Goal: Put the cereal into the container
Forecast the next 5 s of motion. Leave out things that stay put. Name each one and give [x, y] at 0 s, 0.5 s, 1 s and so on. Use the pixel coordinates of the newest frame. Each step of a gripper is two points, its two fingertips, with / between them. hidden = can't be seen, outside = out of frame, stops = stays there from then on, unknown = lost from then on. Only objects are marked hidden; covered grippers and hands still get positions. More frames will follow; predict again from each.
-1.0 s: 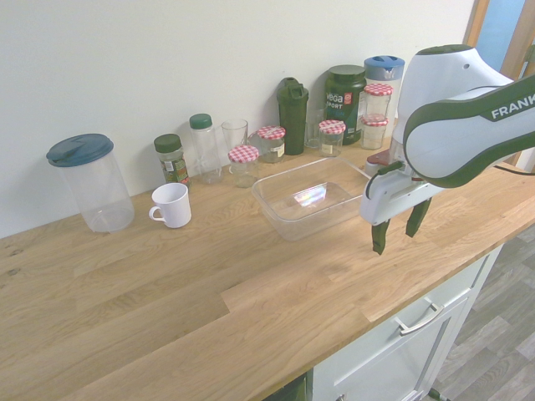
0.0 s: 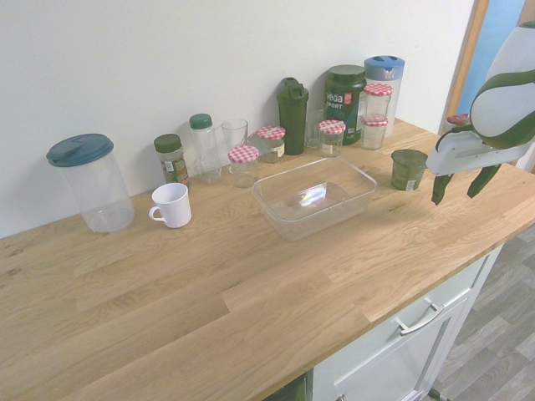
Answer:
green cereal cup: [408, 170] [408, 170] [409, 170] [406, 170] [403, 157] [357, 145] [327, 158] [325, 175] [327, 180] stops
robot gripper: [436, 205]/[470, 197] [409, 193]/[440, 188] [396, 185]/[426, 182] [388, 182]/[418, 179] [386, 165]/[415, 162] [341, 155]/[374, 148] [311, 168]/[344, 159] [310, 186]/[340, 177] [313, 191]/[343, 183] [315, 195]/[346, 187] [316, 198]/[348, 190]

